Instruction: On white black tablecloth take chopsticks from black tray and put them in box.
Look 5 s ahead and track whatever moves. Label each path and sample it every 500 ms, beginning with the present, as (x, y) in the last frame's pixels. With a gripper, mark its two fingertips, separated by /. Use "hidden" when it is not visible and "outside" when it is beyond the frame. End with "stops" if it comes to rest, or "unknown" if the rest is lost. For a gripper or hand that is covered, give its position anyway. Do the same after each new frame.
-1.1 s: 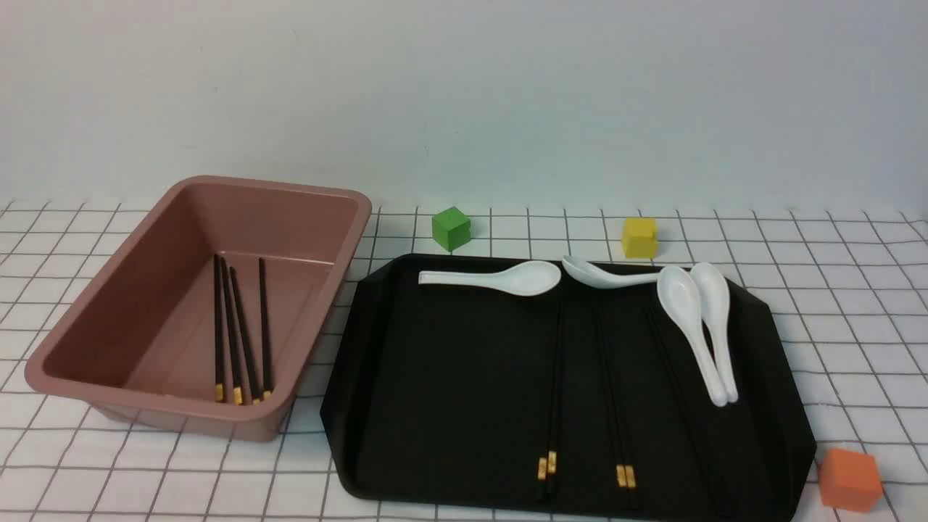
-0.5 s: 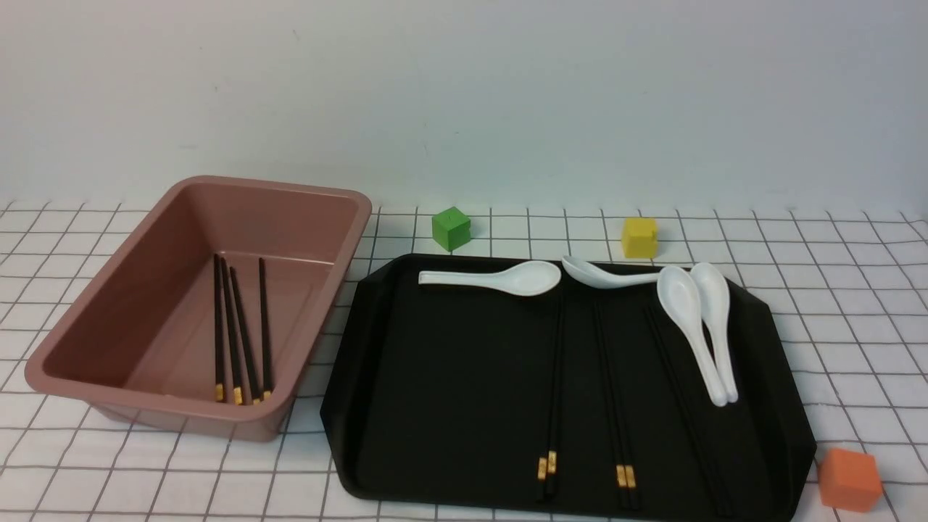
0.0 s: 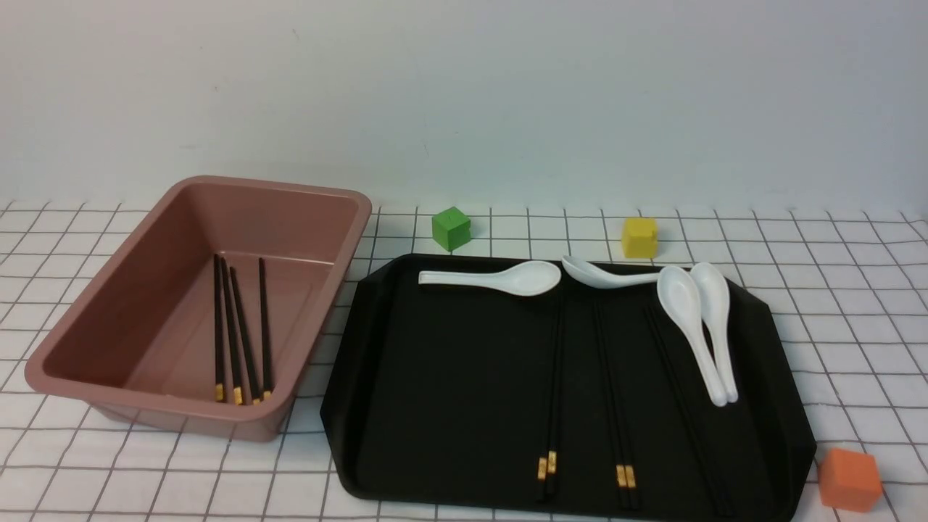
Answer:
black chopstick pair with gold bands: (554, 396) (554, 396) (554, 396) (554, 396) (554, 396) (554, 396) (535, 355) (498, 278) (268, 245) (201, 280) (218, 328)
robot's left gripper: outside outside outside (130, 380)/(130, 380) outside (509, 427)/(560, 433) (531, 454)/(573, 464) (525, 396)/(543, 399) (214, 256)/(235, 255) (197, 323)/(222, 320) (140, 295)/(151, 294)

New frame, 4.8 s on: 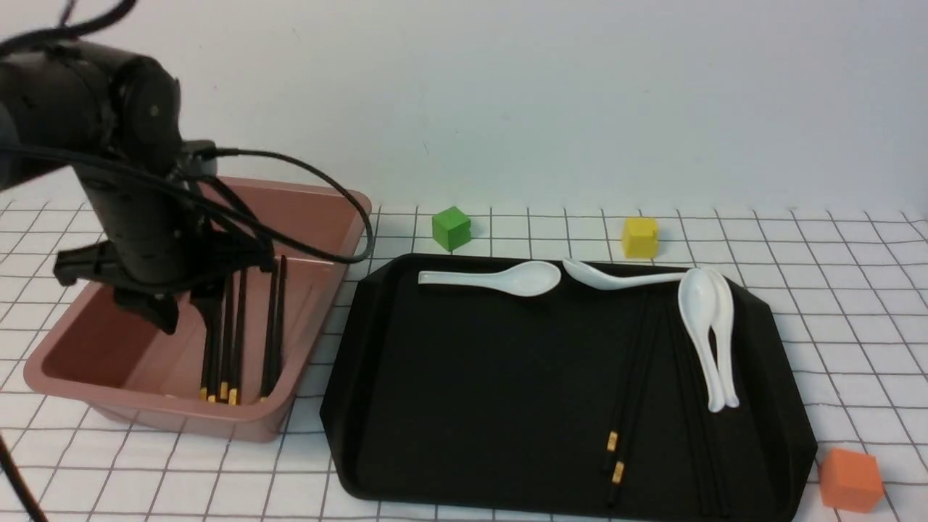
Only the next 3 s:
robot's left gripper: (177, 324)/(215, 320) (77, 367)/(77, 367) outside outside outside outside outside

